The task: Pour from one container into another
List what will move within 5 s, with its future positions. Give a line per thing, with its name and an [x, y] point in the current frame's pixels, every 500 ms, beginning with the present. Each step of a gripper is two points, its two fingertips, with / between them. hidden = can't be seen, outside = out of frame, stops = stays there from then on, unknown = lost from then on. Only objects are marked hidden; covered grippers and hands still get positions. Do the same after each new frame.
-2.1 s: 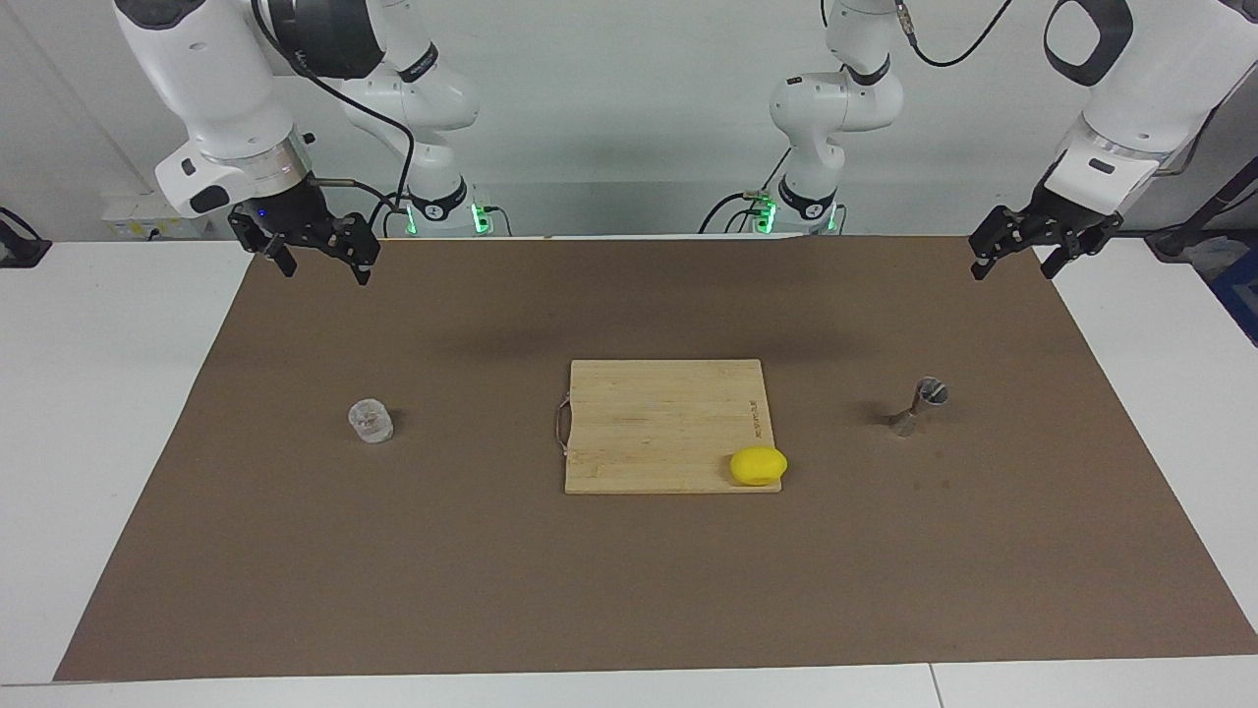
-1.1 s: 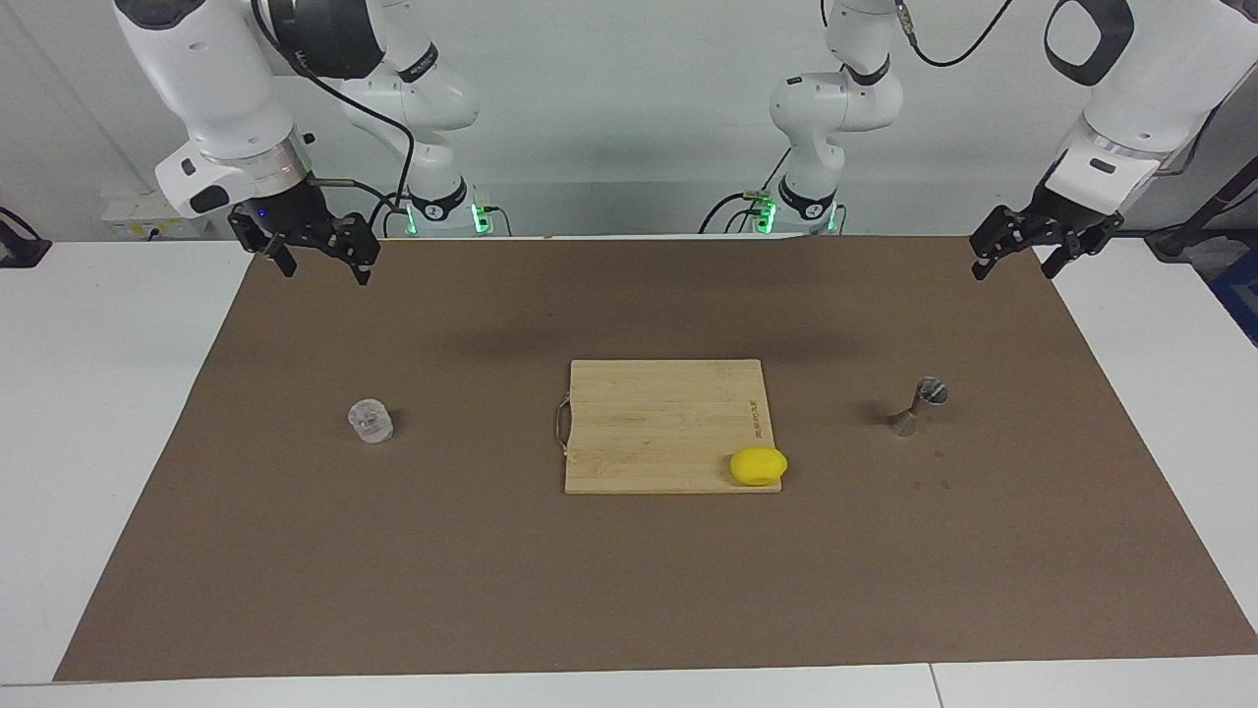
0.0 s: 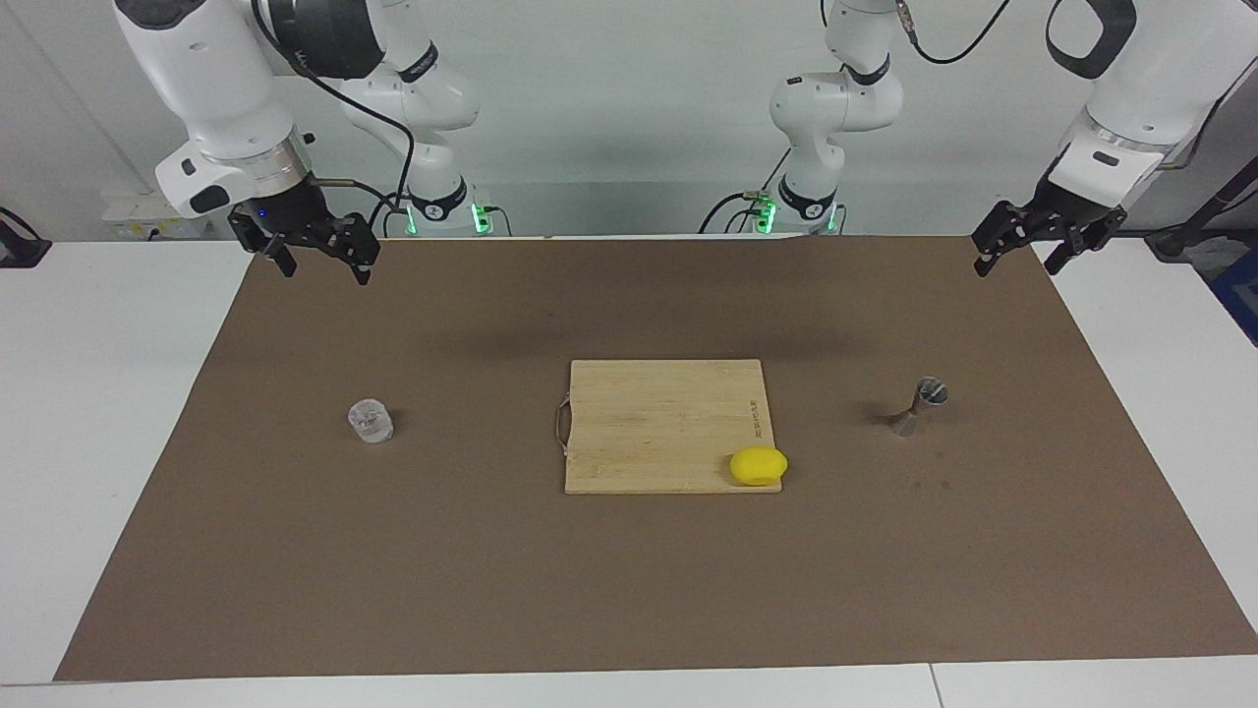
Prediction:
robot's left gripper: [985, 270]/[1050, 268] [989, 276]/[1054, 274] [984, 297]/[1048, 295] [975, 319]/[1036, 316] [966, 332]/[1026, 329] [958, 334]/[1018, 331] [947, 335]/[1007, 333] [940, 334]/[990, 336] [952, 341]/[1005, 360] [951, 348]/[1002, 380] [950, 334]/[986, 381]

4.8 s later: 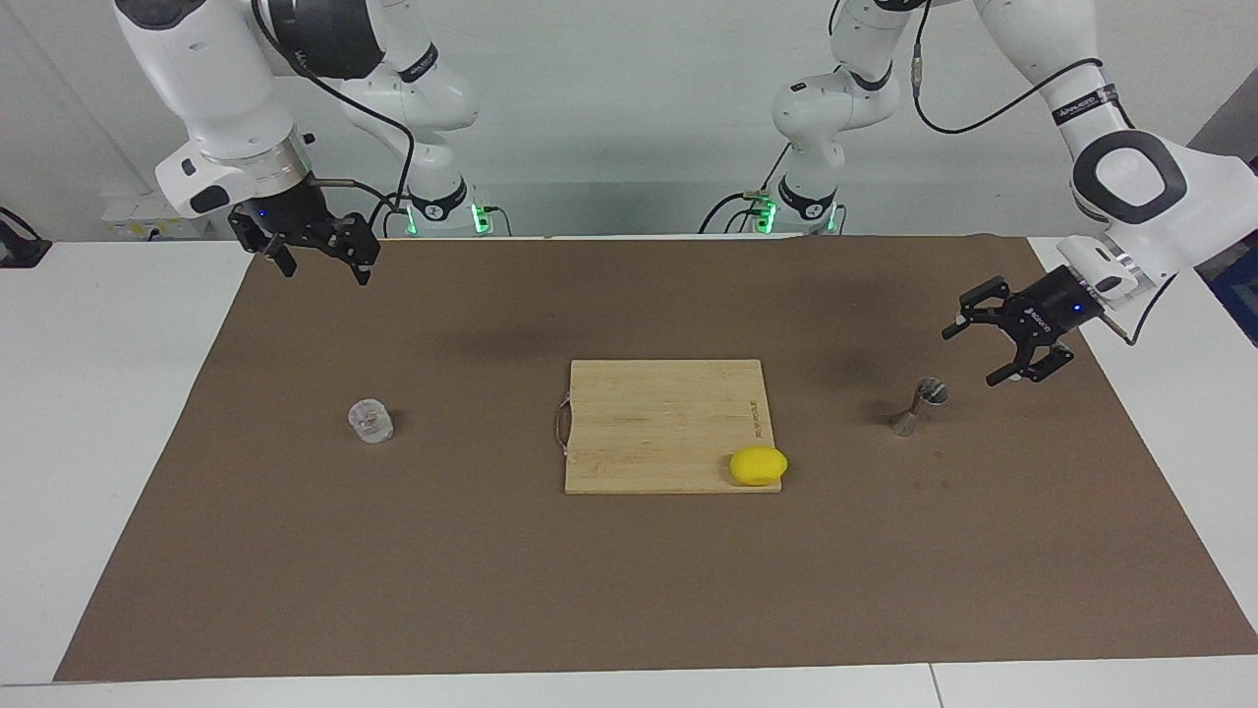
robot's left gripper: [948, 338]/[989, 380] [948, 346]/[978, 399] [939, 339]/[961, 396] [939, 341]/[958, 399] [927, 353]/[942, 407] [922, 364]/[944, 415] stops

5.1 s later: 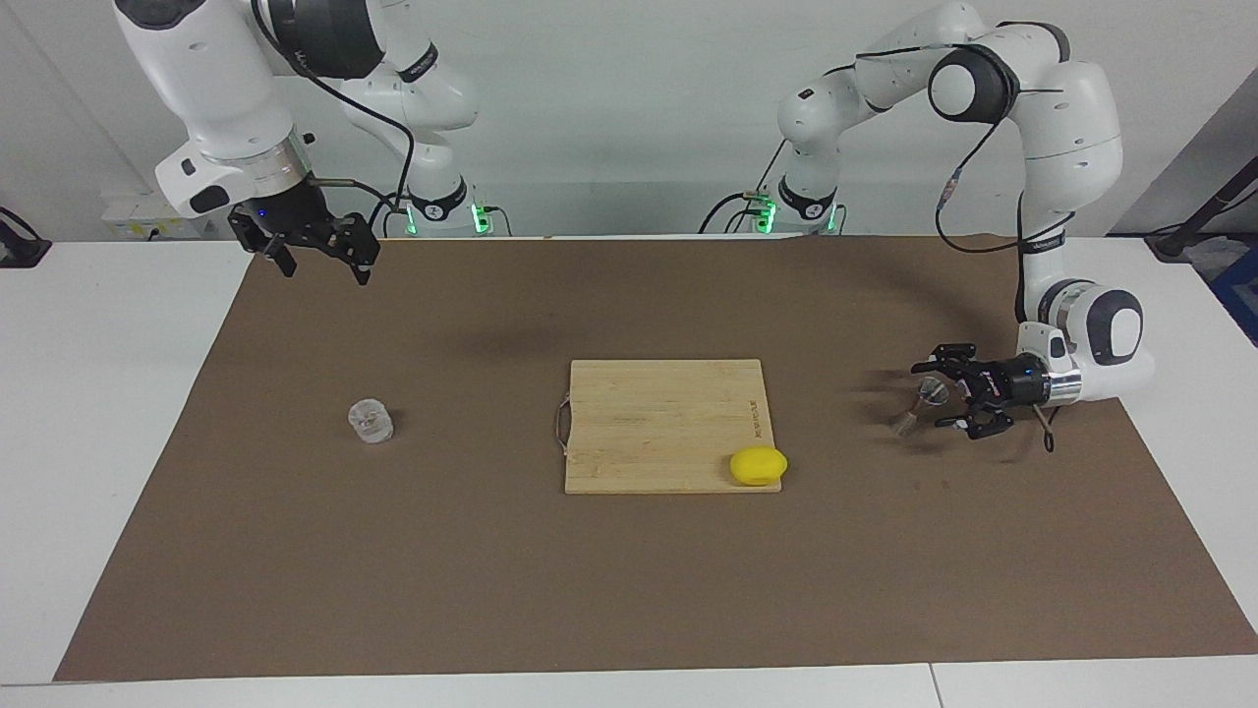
robot's left gripper: [916, 371]/[938, 421] [915, 371]/[937, 420] [911, 368]/[932, 417] [911, 368]/[932, 417] [910, 370]/[929, 415] [910, 375]/[924, 410] [910, 378]/[921, 407] [909, 377]/[920, 405] stops

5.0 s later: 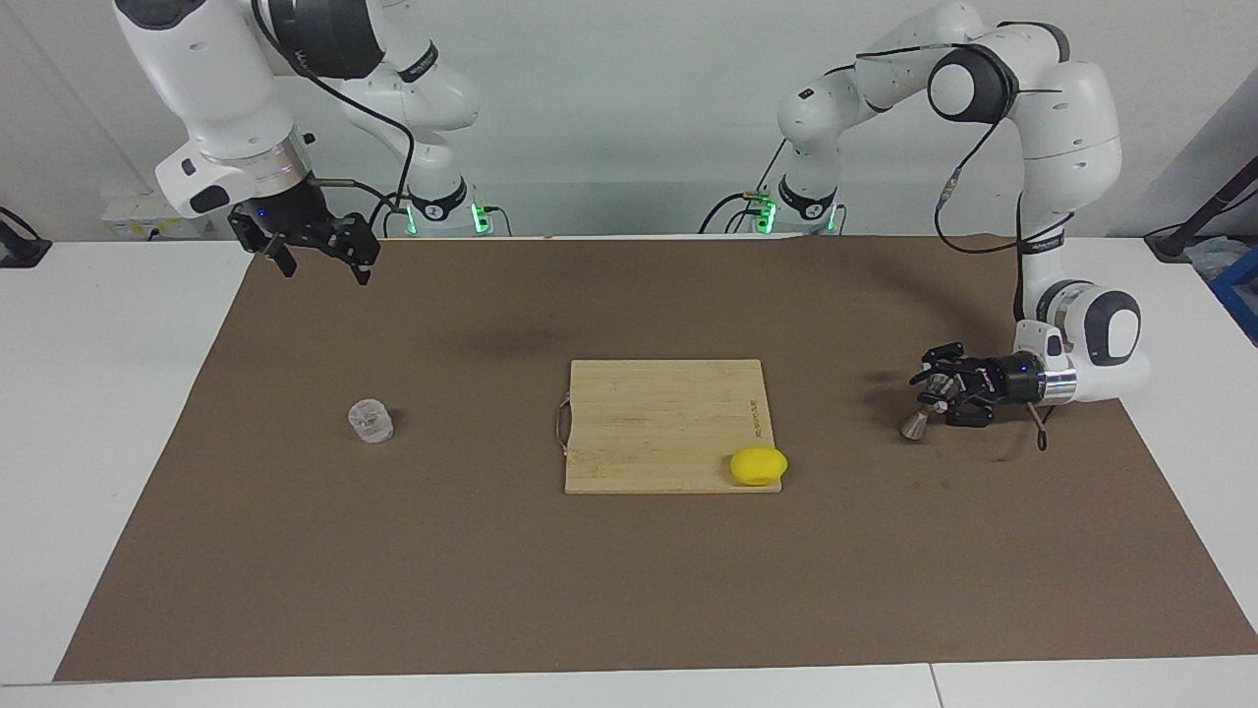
metal jigger: [928, 405] [925, 407] [924, 405] [917, 399] [877, 389] [811, 388] [735, 386] [672, 388] [652, 394] [654, 402] [655, 405]
robot's left gripper: [910, 381]/[917, 398] [909, 384]/[914, 397] [910, 384]/[914, 397] [905, 379]/[909, 393] [867, 363]/[871, 377] [795, 365]/[799, 379] [710, 367]/[714, 382] [642, 376]/[647, 390] [620, 381]/[626, 395] [623, 392]/[629, 405] [624, 393]/[630, 406]

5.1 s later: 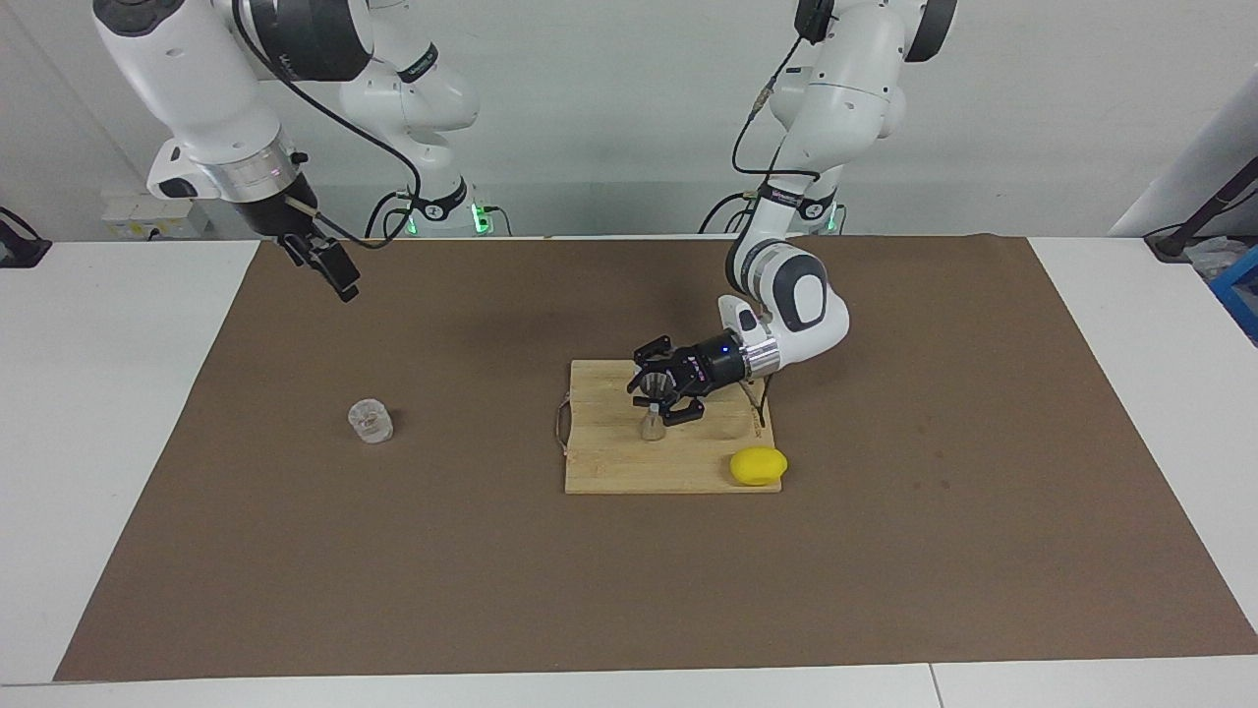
small clear glass: [370, 421] [370, 421] [370, 421] [370, 421] [370, 421] [370, 421] [370, 421] [369, 422] [370, 419] [391, 413] [452, 407]
robot's left gripper: [624, 394]/[630, 406] [624, 395]/[630, 408] [627, 396]/[637, 415] [636, 385]/[664, 434] [645, 390]/[674, 439] [669, 393]/[699, 442] [662, 389]/[691, 438] [651, 380]/[678, 429] [654, 365]/[677, 413] [695, 361]/[718, 409] [766, 354]/[789, 399]
robot's right gripper: [304, 262]/[350, 294] [306, 298]/[318, 342] [302, 349]/[299, 397] [322, 391]/[320, 439] [347, 411]/[348, 457] [364, 406]/[368, 451] [375, 407]/[378, 451] [379, 416]/[381, 441] [372, 416]/[374, 441] [399, 407]/[399, 433] [456, 405]/[455, 433]

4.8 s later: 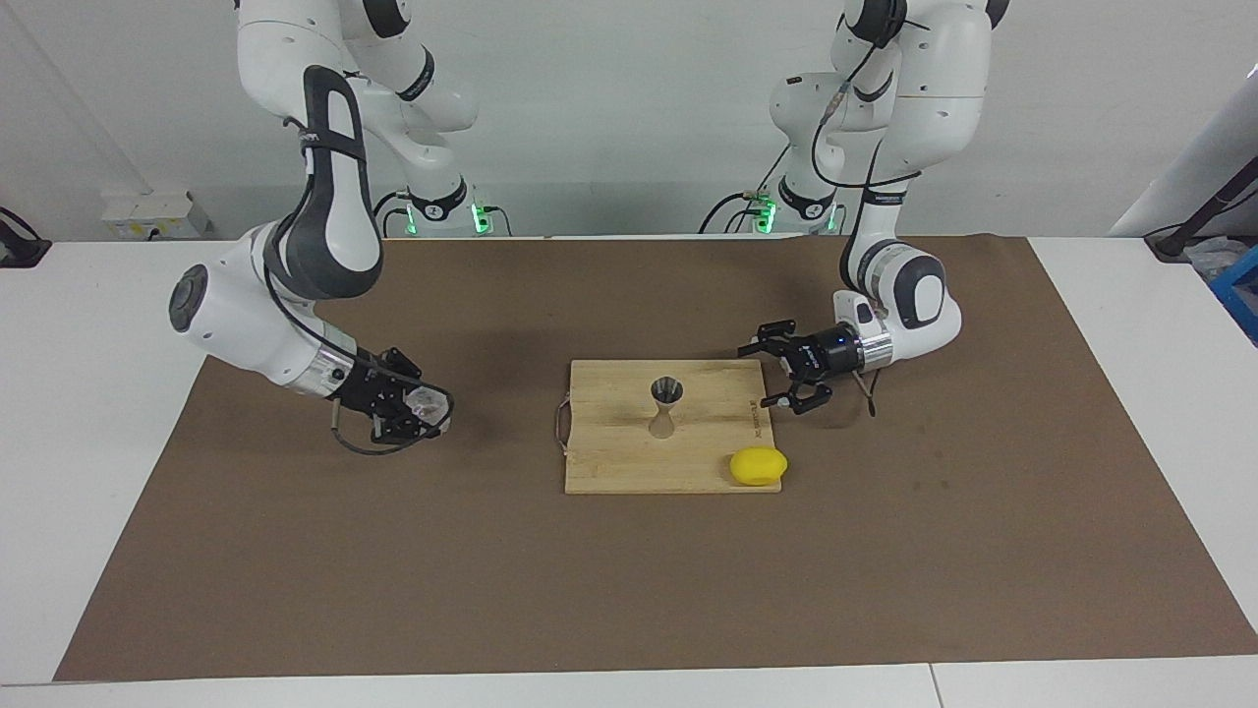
small clear glass: [427, 409] [511, 402] [575, 397] [615, 395] [625, 389] stops
robot's left gripper: [741, 357]/[764, 403] [819, 343]/[843, 386] [890, 338]/[911, 377] [946, 336]/[967, 372] [979, 308]/[996, 340] [998, 297]/[1010, 328] [959, 282]/[973, 321] [902, 276]/[940, 320] [880, 267]/[943, 301] [896, 264]/[966, 290] [957, 263]/[1029, 281]
robot's right gripper: [437, 405]/[437, 433] [504, 406]/[503, 434] [579, 391]/[579, 419] [610, 397]/[609, 426] [614, 390]/[617, 418] [628, 381]/[634, 407] [625, 373]/[634, 398] [623, 383]/[633, 408] stops

